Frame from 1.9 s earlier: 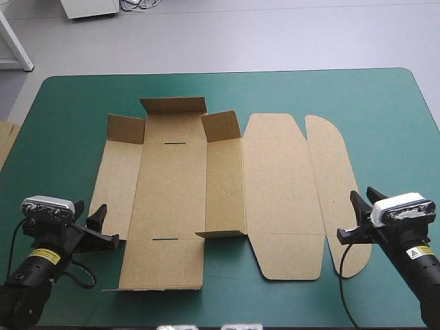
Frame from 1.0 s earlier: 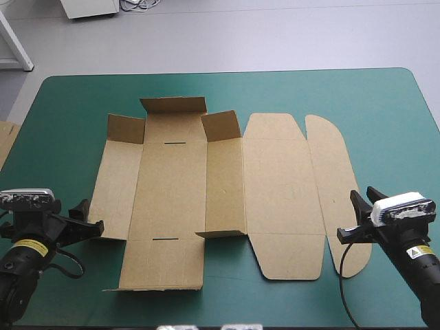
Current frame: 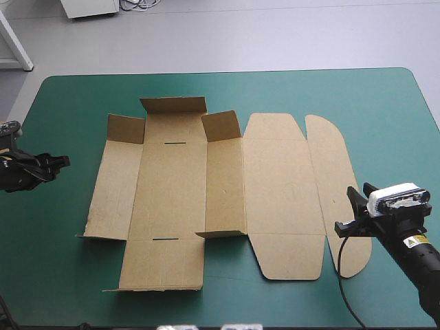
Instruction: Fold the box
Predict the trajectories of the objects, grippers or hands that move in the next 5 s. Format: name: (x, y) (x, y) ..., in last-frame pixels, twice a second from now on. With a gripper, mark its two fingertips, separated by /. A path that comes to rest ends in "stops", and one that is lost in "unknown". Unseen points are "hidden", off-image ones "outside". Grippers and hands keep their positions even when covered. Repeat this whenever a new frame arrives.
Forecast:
left gripper: (49, 159)/(58, 168) (85, 182)/(91, 181) (84, 199)/(94, 193) (94, 201)/(102, 192) (113, 193)/(117, 188) (115, 194)/(118, 191) (116, 196)/(119, 195) (128, 172)/(131, 170) (138, 146)/(141, 146) (150, 130)/(152, 131) (168, 119)/(169, 122)
right gripper: (349, 187)/(365, 184) (349, 186)/(365, 183) (349, 186)/(364, 183) (349, 186)/(364, 182) (349, 186)/(364, 182) (350, 185)/(365, 182) (351, 185)/(366, 182) (357, 175)/(374, 171) (361, 167)/(379, 163) (362, 165)/(380, 161) (362, 162)/(380, 159)

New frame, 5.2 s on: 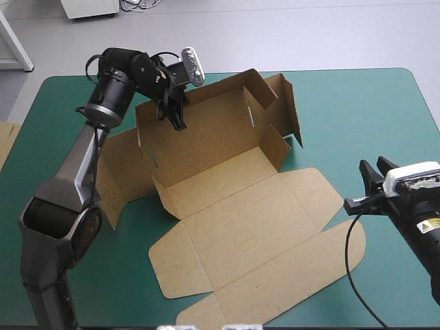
brown cardboard box: (222, 198) (235, 202) (247, 205) (257, 210) (261, 214) (264, 218) (265, 221) stops
left gripper: (176, 115)/(177, 118) (197, 113)/(198, 116) (215, 113)/(215, 117) (233, 115)/(233, 119) (243, 120)/(243, 123) (251, 124)/(251, 128) (256, 128)/(256, 132) (256, 126)/(256, 130) (259, 125)/(259, 129) stops
right gripper: (362, 161)/(380, 157) (394, 154)/(412, 151) (414, 145)/(432, 142) (420, 144)/(438, 142) (423, 143)/(439, 141) (426, 140)/(439, 139) (426, 133)/(436, 132) (413, 121)/(418, 119) (390, 127)/(392, 126) (377, 134)/(378, 135) (367, 142)/(368, 144)

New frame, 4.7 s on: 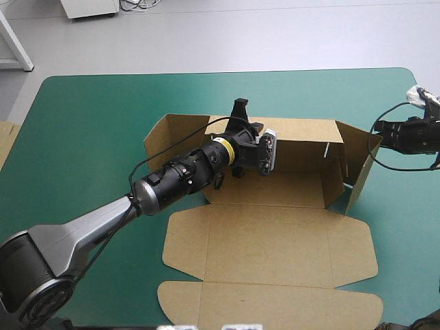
left gripper: (261, 125)/(261, 130) (261, 125)/(261, 130) (261, 125)/(261, 129) (261, 124)/(261, 129) (261, 124)/(261, 129) (261, 124)/(261, 129) (262, 124)/(261, 129) (262, 123)/(261, 128) (262, 123)/(261, 128) (263, 123)/(262, 129) (267, 126)/(265, 141)
right gripper: (374, 137)/(375, 139) (363, 145)/(364, 148) (352, 154)/(353, 156) (341, 162)/(342, 165) (326, 174)/(326, 176) (325, 172)/(327, 176) (323, 171)/(329, 175) (321, 171)/(327, 175) (320, 169)/(325, 173) stops

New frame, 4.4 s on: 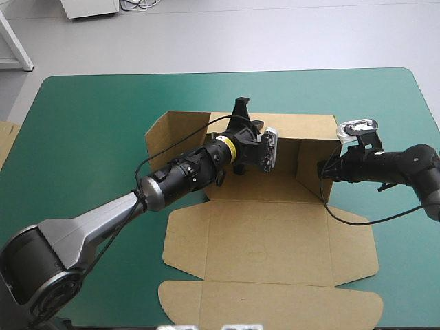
brown cardboard box: (265, 221) (264, 222) (264, 224) (264, 225) (269, 230) (263, 223) (263, 223) (264, 223) (263, 221) (262, 218) (260, 215)
left gripper: (262, 122)/(261, 127) (266, 125)/(264, 139) (270, 128)/(268, 151) (274, 131)/(271, 164) (284, 147)/(276, 183) (275, 143)/(272, 184) (234, 142)/(241, 188) (118, 96)/(142, 117) (97, 102)/(115, 115) (94, 119)/(102, 127) (92, 132)/(93, 136)
right gripper: (318, 168)/(323, 171) (318, 168)/(323, 171) (317, 168)/(322, 171) (317, 168)/(322, 171) (314, 169)/(319, 171) (316, 166)/(321, 168) (317, 166)/(322, 168) (317, 166)/(322, 168) (313, 158)/(318, 159) (308, 148)/(313, 149) (302, 140)/(306, 140)

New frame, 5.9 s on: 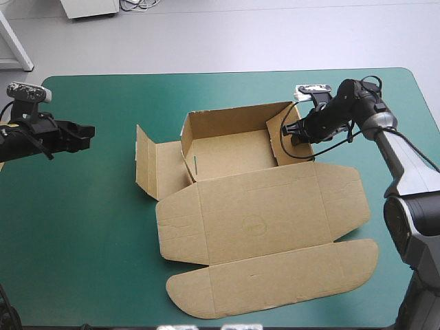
brown cardboard box: (256, 207) (255, 208) (255, 208) (255, 208) (255, 208) (255, 208) (258, 211) (260, 184) (262, 158) (251, 150) (245, 148)
left gripper: (93, 129)/(94, 133) (93, 128)/(94, 132) (94, 128)/(94, 132) (95, 129)/(96, 133) (97, 129)/(98, 133) (98, 128)/(98, 132) (101, 126)/(101, 130) (94, 121)/(95, 125) (88, 115)/(90, 121) (101, 114)/(103, 119) (136, 125)/(137, 130)
right gripper: (291, 142)/(299, 142) (297, 142)/(304, 142) (302, 132)/(312, 128) (289, 151)/(302, 151) (284, 150)/(300, 149) (286, 150)/(301, 149) (294, 149)/(299, 148) (307, 133)/(312, 132) (320, 117)/(324, 117) (316, 105)/(320, 105) (312, 104)/(317, 104)

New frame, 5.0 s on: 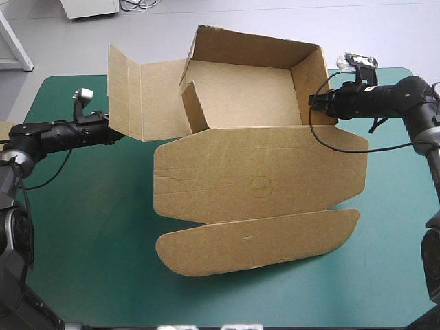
brown cardboard box: (245, 148) (245, 150) (254, 147) (262, 148) (266, 150) (268, 149) (267, 157) (264, 170) (258, 176) (256, 179) (250, 180)
left gripper: (135, 126)/(137, 131) (144, 109)/(146, 113) (171, 96)/(171, 100) (173, 75)/(174, 79) (179, 67)/(180, 72) (181, 65)/(183, 69) (189, 79)/(190, 83) (200, 104)/(200, 106) (199, 119)/(203, 118) (194, 128)/(207, 128) (191, 126)/(198, 126)
right gripper: (312, 104)/(317, 104) (312, 104)/(317, 104) (314, 103)/(319, 103) (315, 104)/(320, 104) (316, 104)/(321, 104) (317, 105)/(322, 105) (316, 109)/(321, 109) (313, 115)/(318, 115) (304, 119)/(309, 119) (304, 122)/(309, 122) (302, 126)/(307, 126)

